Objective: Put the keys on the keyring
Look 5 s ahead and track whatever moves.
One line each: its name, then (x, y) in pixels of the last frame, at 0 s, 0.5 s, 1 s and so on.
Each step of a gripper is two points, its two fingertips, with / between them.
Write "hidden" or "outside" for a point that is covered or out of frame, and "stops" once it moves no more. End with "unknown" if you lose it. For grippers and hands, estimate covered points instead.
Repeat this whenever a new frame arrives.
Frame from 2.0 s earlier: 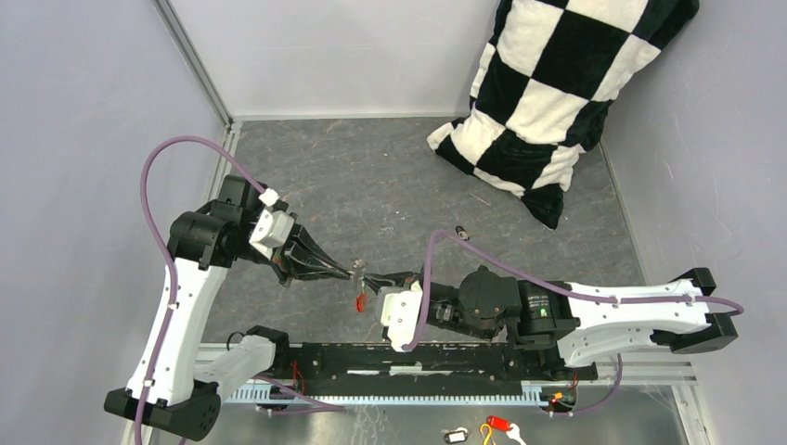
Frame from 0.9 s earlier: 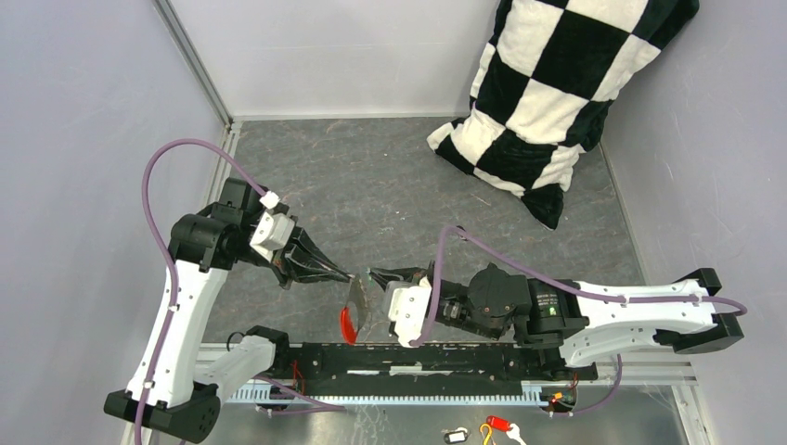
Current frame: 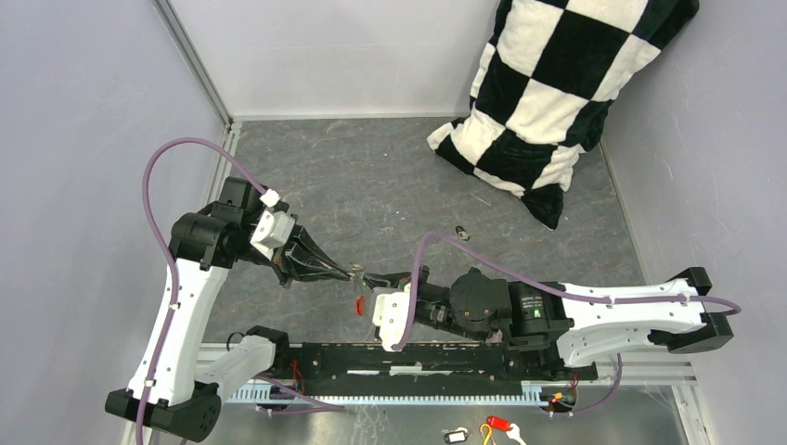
robot's right gripper: (363, 276)/(363, 276) (362, 278)/(362, 278) (362, 279)/(362, 279) (361, 280)/(361, 280) (360, 279)/(360, 279) (361, 277)/(361, 277) (365, 277)/(365, 277) (368, 268)/(368, 268) (371, 265)/(371, 265) (373, 269)/(376, 262) (372, 292)/(379, 267)

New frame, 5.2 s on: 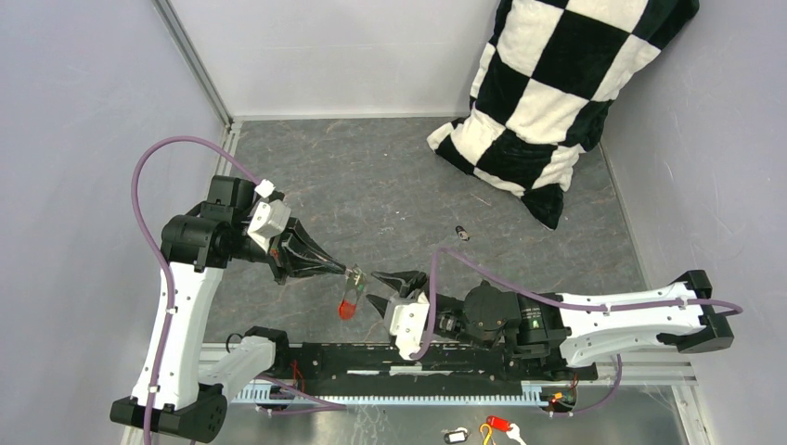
robot's left gripper: (345, 269)/(345, 269) (345, 269)/(345, 269) (345, 269)/(345, 269) (345, 269)/(345, 269) (345, 270)/(345, 270) (345, 271)/(345, 271) (345, 272)/(345, 272) (345, 272)/(345, 272) (347, 273)/(345, 280) (344, 265)/(343, 273) (339, 247)/(340, 262)
robot's right gripper: (366, 292)/(371, 273) (360, 283)/(363, 272) (359, 276)/(360, 272) (357, 274)/(357, 274) (361, 271)/(361, 271) (358, 266)/(358, 266) (357, 267)/(357, 267) (359, 266)/(359, 266) (359, 265)/(359, 265) (355, 264)/(355, 264) (351, 265)/(351, 265)

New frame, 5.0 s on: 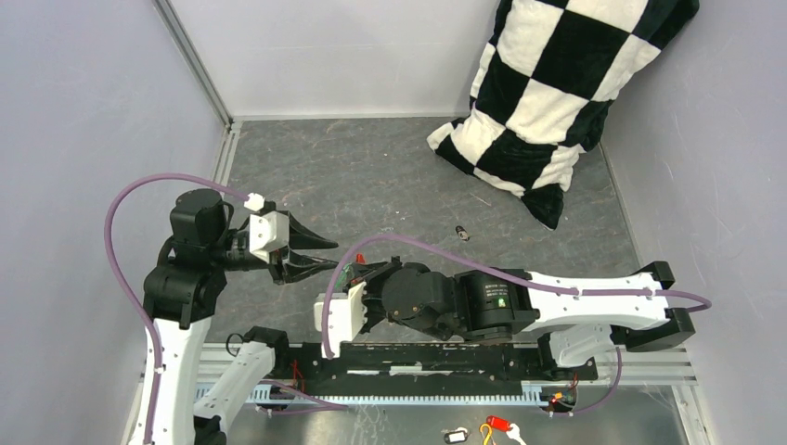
metal keyring holder with red handle: (357, 278) (344, 279) (336, 279) (346, 273) (349, 274) (353, 275) (354, 282) (355, 287) (348, 286) (352, 284) (357, 282)
green-headed key: (347, 275) (343, 274) (341, 273) (339, 269) hidden hidden hidden (364, 268) (358, 265) stops
robot's left gripper: (339, 245)/(340, 261) (339, 252)/(340, 266) (338, 260)/(339, 273) (338, 253)/(340, 264) (341, 263)/(341, 263) (340, 268)/(340, 268) (340, 271)/(340, 271) (342, 264)/(343, 280) (338, 253)/(343, 280) (340, 253)/(344, 272) (342, 252)/(345, 269)
robot's right gripper: (351, 266)/(351, 266) (348, 265)/(348, 265) (344, 265)/(344, 265) (343, 264)/(343, 264) (343, 263)/(343, 263) (349, 263)/(349, 263) (367, 262)/(367, 262) (361, 265)/(361, 265) (353, 261)/(353, 261) stops

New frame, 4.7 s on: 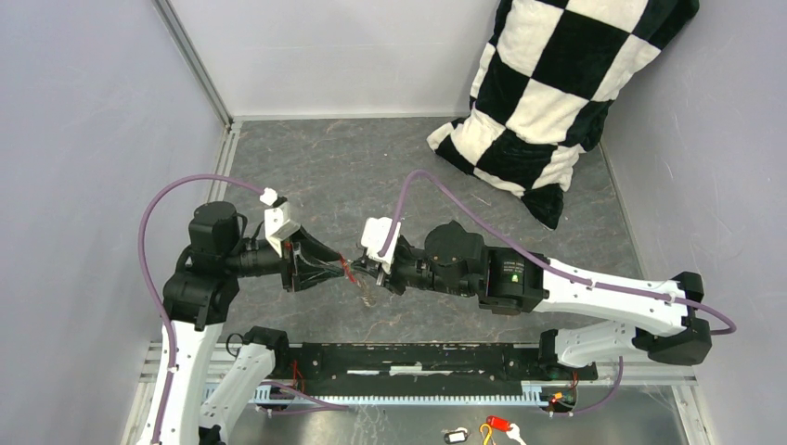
green-headed key: (355, 267) (354, 269) (357, 271) (359, 271) (360, 270) (363, 268) (366, 265) (365, 257) (363, 251) stops
robot's left gripper: (342, 256)/(344, 269) (342, 254)/(344, 267) (344, 263)/(344, 264) (342, 268)/(342, 268) (341, 269)/(341, 269) (342, 269)/(342, 269) (341, 267)/(342, 278) (346, 259)/(347, 273) (346, 250)/(349, 264) (353, 250)/(354, 261) (354, 256)/(354, 256)
robot's right gripper: (352, 264)/(352, 264) (349, 263)/(349, 263) (347, 264)/(347, 264) (351, 263)/(351, 263) (357, 263)/(357, 263) (360, 265)/(360, 265) (367, 264)/(367, 264) (368, 254)/(368, 254) (360, 250)/(360, 250) stops

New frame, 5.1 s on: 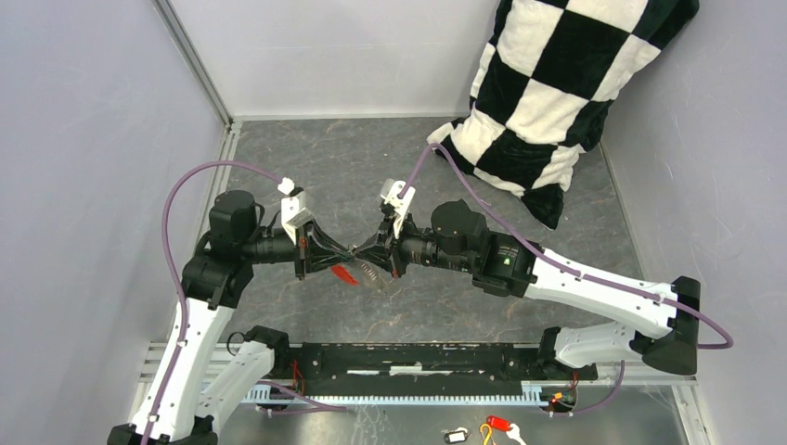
metal keyring holder with red handle: (358, 272) (357, 274) (357, 275) (353, 278) (348, 288) (350, 285) (352, 288) (352, 277) (356, 244) (360, 248) (358, 238)
green-headed key: (359, 252) (360, 255) (360, 259) (357, 265) (353, 275) (351, 279) (356, 283) (356, 268) (359, 233) (359, 222) (357, 218)
robot's left gripper: (354, 256)/(354, 256) (353, 260)/(353, 260) (350, 264)/(350, 264) (348, 267)/(348, 267) (349, 271)/(349, 271) (349, 272)/(349, 272) (350, 276)/(350, 276) (354, 262)/(354, 262) (355, 215)/(355, 215) (353, 209)/(353, 209) (351, 206)/(351, 206)
robot's right gripper: (355, 251)/(355, 251) (360, 252)/(360, 252) (361, 256)/(361, 256) (359, 259)/(359, 259) (355, 263)/(355, 263) (350, 266)/(350, 266) (364, 261)/(366, 258) (377, 280)/(383, 256) (395, 294)/(403, 266) (370, 281)/(378, 256) (352, 268)/(355, 256)

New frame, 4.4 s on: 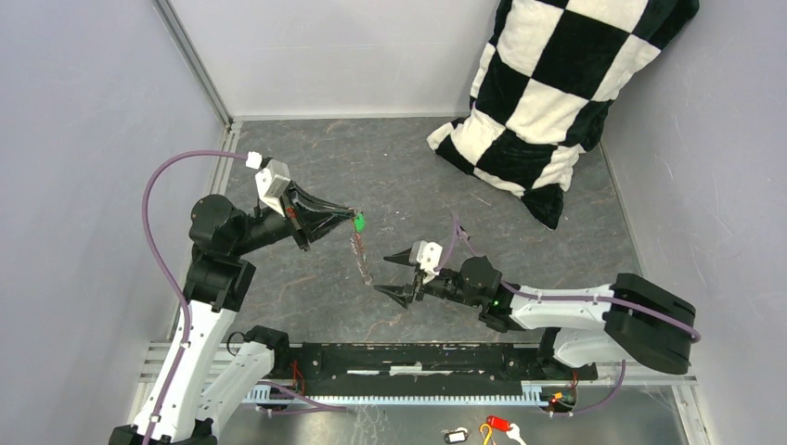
metal keyring holder with red handle: (360, 250) (358, 239) (357, 229) (350, 232) (346, 235) (346, 233) (367, 215) (390, 205) (390, 191) (377, 194) (357, 198)
robot's left gripper: (353, 210)/(353, 210) (351, 206)/(351, 206) (347, 206)/(347, 206) (344, 201)/(344, 201) (340, 201)/(340, 201) (340, 205)/(340, 205) (332, 192)/(351, 220) (342, 216)/(353, 251) (348, 240)/(356, 277) (344, 227)/(354, 262) (333, 227)/(343, 241)
robot's right gripper: (374, 285)/(383, 259) (353, 268)/(357, 255) (363, 251)/(364, 250) (357, 270)/(372, 244) (336, 269)/(358, 233) (340, 239)/(352, 226) (354, 215)/(354, 215) (391, 203)/(391, 203) (390, 187)/(390, 187) (380, 190)/(380, 190) (355, 194)/(355, 194)

